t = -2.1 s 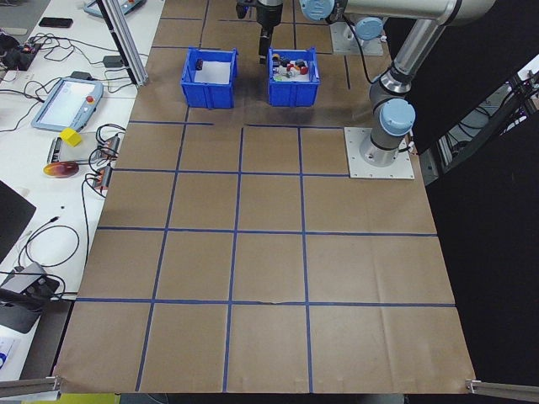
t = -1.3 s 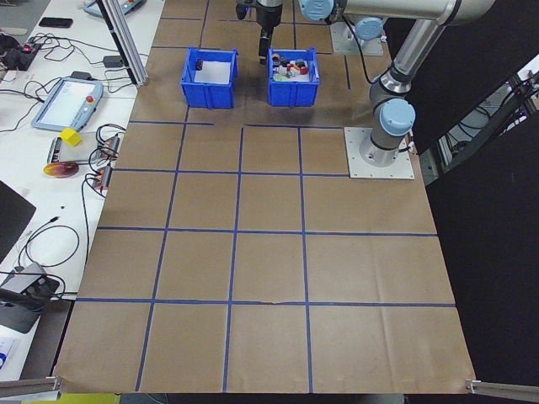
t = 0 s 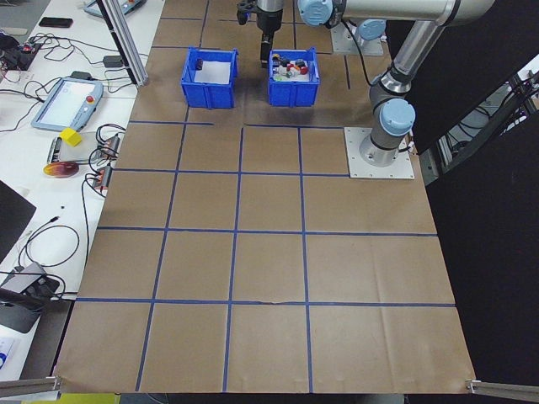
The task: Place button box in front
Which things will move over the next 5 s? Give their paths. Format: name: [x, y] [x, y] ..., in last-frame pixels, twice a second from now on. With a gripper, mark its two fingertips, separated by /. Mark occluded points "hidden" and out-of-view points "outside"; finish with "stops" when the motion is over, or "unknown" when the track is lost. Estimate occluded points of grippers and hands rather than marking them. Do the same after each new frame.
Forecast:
blue bin of buttons: [293, 77] [293, 77] [293, 77] [293, 77] [293, 77] [293, 77] [290, 77] [275, 77] [260, 76] [243, 75] [226, 73]
blue bin with white liner: [210, 78] [210, 78] [210, 78] [209, 77] [205, 72] [202, 67] [199, 59] [203, 37] [206, 16] [218, 7] [234, 6]
left gripper: outside [219, 19]/[240, 23] [217, 40]/[239, 42] [215, 58]/[237, 58] [218, 56]/[234, 57] [220, 55]/[231, 56] [222, 54]/[229, 55] outside outside outside outside
right gripper: [264, 67]/[265, 59] [285, 70]/[280, 62] [306, 64]/[292, 59] [322, 59]/[301, 57] [320, 62]/[303, 60] [318, 65]/[306, 64] [314, 67]/[305, 66] [300, 66]/[292, 65] [285, 64]/[279, 64] [269, 63]/[263, 62] [251, 62]/[245, 61]

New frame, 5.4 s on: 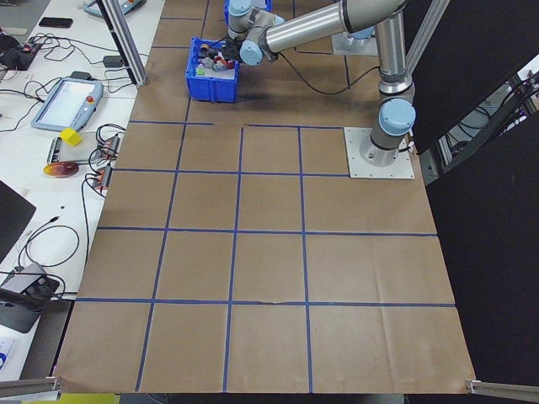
blue bin with white liner: [248, 4] [252, 3] [256, 3] [260, 5] [269, 15] [278, 26] [282, 36] [284, 45] [286, 54] [285, 62] [284, 68]
left gripper: outside outside outside outside outside [300, 16]/[306, 16] [301, 23]/[307, 23] [303, 34]/[309, 34] [305, 44]/[311, 44] [305, 52]/[311, 52] [301, 57]/[311, 57]
right gripper: [237, 61]/[231, 61] [236, 61]/[230, 61] [235, 62]/[229, 61] [238, 64]/[228, 63] [244, 61]/[239, 57] [251, 59]/[250, 51] [257, 60]/[257, 51] [263, 63]/[263, 54] [268, 66]/[269, 58] [268, 68]/[270, 60] [266, 70]/[267, 62]

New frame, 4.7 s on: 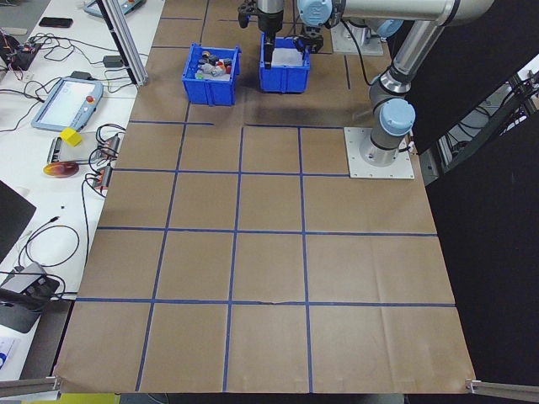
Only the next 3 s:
left gripper: [305, 55]/[311, 55] [298, 58]/[312, 58] [291, 41]/[310, 43] outside outside outside outside

